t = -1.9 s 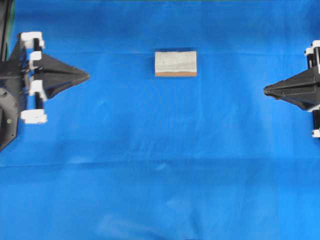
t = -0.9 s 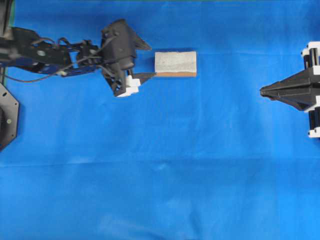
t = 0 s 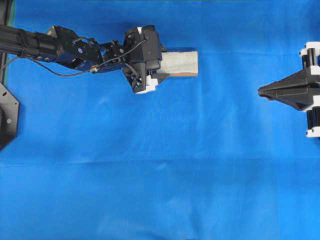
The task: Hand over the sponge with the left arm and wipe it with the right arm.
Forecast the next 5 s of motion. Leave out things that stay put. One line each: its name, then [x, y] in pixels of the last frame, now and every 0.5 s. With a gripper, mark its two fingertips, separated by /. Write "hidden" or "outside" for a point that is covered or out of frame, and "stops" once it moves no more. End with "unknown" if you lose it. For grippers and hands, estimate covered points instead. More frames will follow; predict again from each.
grey and orange sponge: [177, 64] [175, 60] [173, 82] [172, 101] [171, 109] [171, 109] [171, 108] [169, 108] [168, 108] [170, 109] [175, 112]
robot's left gripper: [167, 48]/[172, 78] [165, 52]/[167, 66] [163, 71]/[164, 86] [160, 98]/[160, 114] [160, 99]/[160, 115] [160, 99]/[160, 115] [160, 99]/[160, 115] [160, 99]/[160, 114] [160, 100]/[160, 113] [146, 84]/[145, 121] [106, 76]/[104, 115]
robot's right gripper: [264, 99]/[263, 87] [262, 99]/[262, 88] [262, 99]/[261, 88] [260, 100]/[259, 89] [237, 102]/[237, 91] [196, 129]/[194, 89] [179, 125]/[180, 88] [176, 126]/[177, 90] [178, 115]/[179, 100] [187, 117]/[187, 102] [198, 118]/[198, 103]

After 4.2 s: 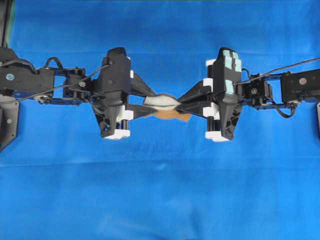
grey and orange sponge: [167, 107] [172, 110] [176, 113] [181, 115] [180, 106] [178, 97] [177, 94] [177, 119] [176, 127] [175, 129] [175, 132]
robot's left gripper: [160, 99]/[160, 113] [122, 79]/[121, 117] [106, 77]/[104, 115] stops
robot's right gripper: [180, 115]/[180, 100] [196, 118]/[195, 103] [194, 118]/[195, 104] [189, 123]/[190, 111] [188, 108]/[189, 96] [191, 73]/[194, 61] [184, 115]/[185, 103] [186, 140]/[187, 128] [191, 84]/[194, 72] [188, 100]/[190, 89] [185, 148]/[186, 136]

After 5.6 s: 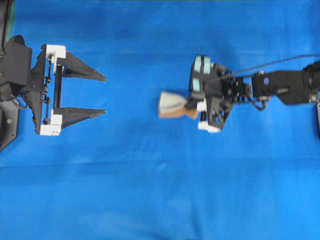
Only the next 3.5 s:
grey and orange sponge: [178, 106] [178, 99] stops
robot's left gripper: [106, 76]/[104, 115] [106, 75]/[104, 113] [105, 75]/[104, 113] [105, 75]/[104, 113] [106, 75]/[104, 113] [106, 75]/[104, 113] [104, 73]/[102, 112] [72, 66]/[69, 107]
robot's right gripper: [187, 110]/[189, 98] [188, 103]/[190, 91] [187, 105]/[189, 93] [183, 114]/[187, 84] [183, 112]/[187, 79] [193, 106]/[197, 68] [195, 105]/[200, 66] [240, 94]/[244, 51]

